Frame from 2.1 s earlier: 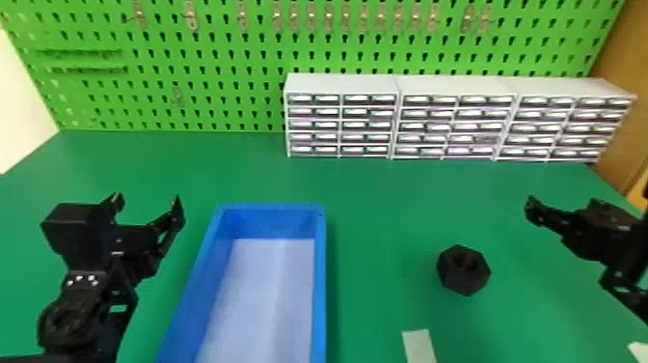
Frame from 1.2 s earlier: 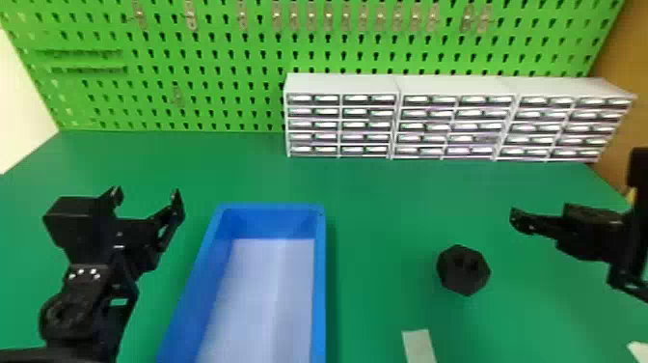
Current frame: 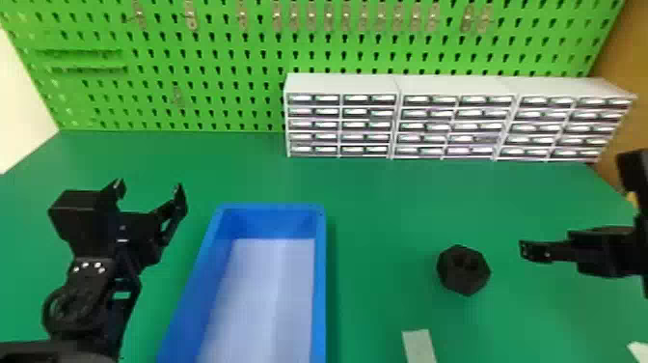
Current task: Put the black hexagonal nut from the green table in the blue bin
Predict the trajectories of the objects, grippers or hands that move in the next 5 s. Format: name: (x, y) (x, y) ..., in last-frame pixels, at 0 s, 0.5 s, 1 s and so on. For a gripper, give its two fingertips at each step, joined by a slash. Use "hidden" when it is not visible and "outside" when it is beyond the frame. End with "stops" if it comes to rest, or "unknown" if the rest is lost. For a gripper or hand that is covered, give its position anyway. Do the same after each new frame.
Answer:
robot's left gripper: (132, 181)/(183, 185) (132, 181)/(183, 185) (132, 180)/(184, 184) (132, 179)/(184, 183) (134, 178)/(185, 182) (134, 176)/(185, 180) (135, 172)/(187, 177) (141, 169)/(192, 174) (146, 167)/(196, 171) stops
robot's right gripper: (518, 246)/(564, 238) (516, 248)/(561, 240) (518, 244)/(563, 237) (512, 242)/(554, 235) (500, 240)/(539, 233) (488, 241)/(525, 232) (475, 252)/(509, 241) (467, 256)/(499, 243) (464, 251)/(497, 238) (455, 257)/(487, 244) (456, 263)/(488, 250)

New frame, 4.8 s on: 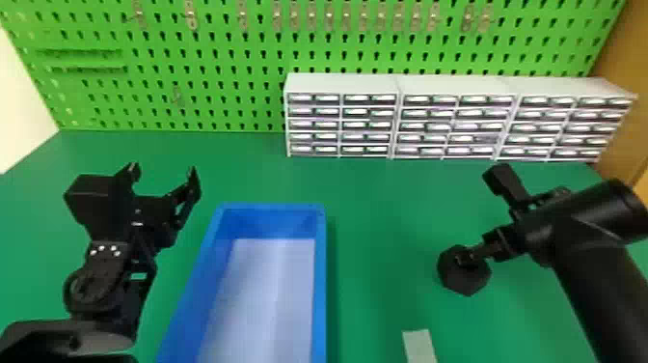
black hexagonal nut: (464, 270) (463, 271) (463, 271) (461, 268) (461, 268) (462, 268) (461, 270) (460, 279) (469, 279) (474, 268) (478, 251)
robot's right gripper: (456, 260)/(488, 247) (457, 270)/(489, 257) (457, 283)/(489, 270) (460, 269)/(493, 256) (463, 262)/(496, 249) (467, 257)/(500, 244) (455, 261)/(487, 248) (456, 280)/(488, 267) (460, 285)/(478, 278) (467, 269)/(475, 266) (474, 256)/(481, 254)

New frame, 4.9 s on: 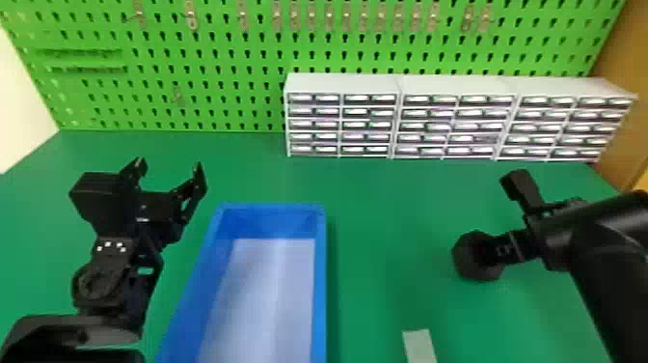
black hexagonal nut: (478, 256) (480, 234) (479, 195) (475, 162) (456, 152) (416, 152) (363, 161) (317, 178) (284, 196) (261, 214) (247, 230)
robot's left gripper: (153, 160)/(202, 164) (154, 160)/(203, 165) (155, 161)/(205, 166) (155, 162)/(205, 166) (148, 164)/(198, 167) (130, 166)/(181, 166) (126, 164)/(177, 164) (126, 161)/(177, 161) (125, 158)/(177, 158) stops
robot's right gripper: (474, 257)/(481, 255) (474, 235)/(481, 233) (472, 193)/(479, 192) (463, 154)/(470, 152) (441, 146)/(448, 144) (403, 145)/(409, 143) (346, 155)/(353, 151) (302, 172)/(308, 168) (269, 193)/(276, 188) (243, 213)/(250, 208) (226, 232)/(233, 227)

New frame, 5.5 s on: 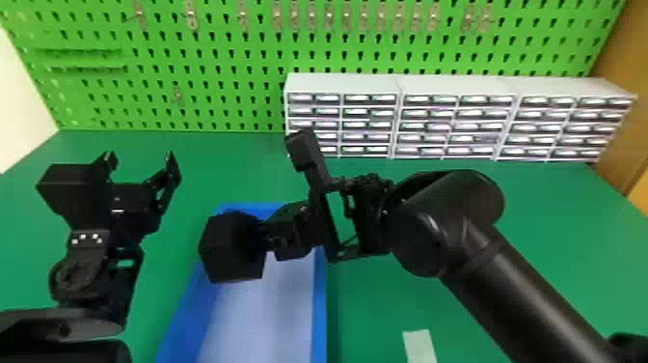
black hexagonal nut: (233, 246) (219, 263) (262, 280) (272, 299) (271, 314) stops
robot's left gripper: (122, 152)/(175, 153) (124, 150)/(176, 151) (125, 149)/(177, 151) (126, 151)/(177, 152) (127, 153)/(179, 154) (131, 153)/(183, 155) (138, 156)/(188, 157) (141, 157)/(191, 158) (144, 160)/(193, 161) (147, 164)/(196, 165) (160, 173)/(208, 174)
robot's right gripper: (216, 245)/(223, 239) (211, 254)/(224, 244) (214, 264)/(246, 238) (261, 229)/(292, 213) (344, 168)/(375, 163) (411, 129)/(444, 128) (473, 117)/(513, 120) (515, 135)/(559, 144) (514, 161)/(562, 171) (507, 191)/(560, 201) (499, 200)/(553, 208)

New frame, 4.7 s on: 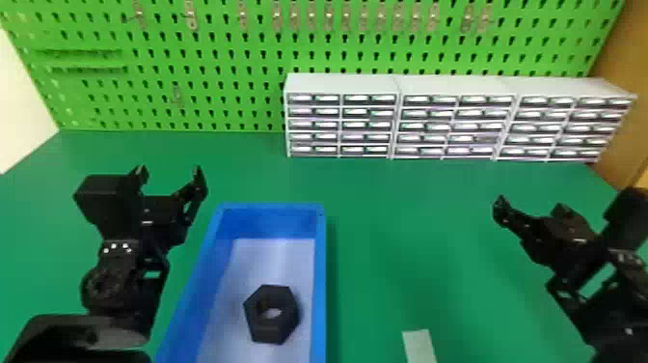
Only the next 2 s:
robot's left gripper: (153, 167)/(202, 168) (157, 176)/(204, 176) (149, 176)/(197, 177) (140, 175)/(188, 175) (143, 174)/(191, 175)

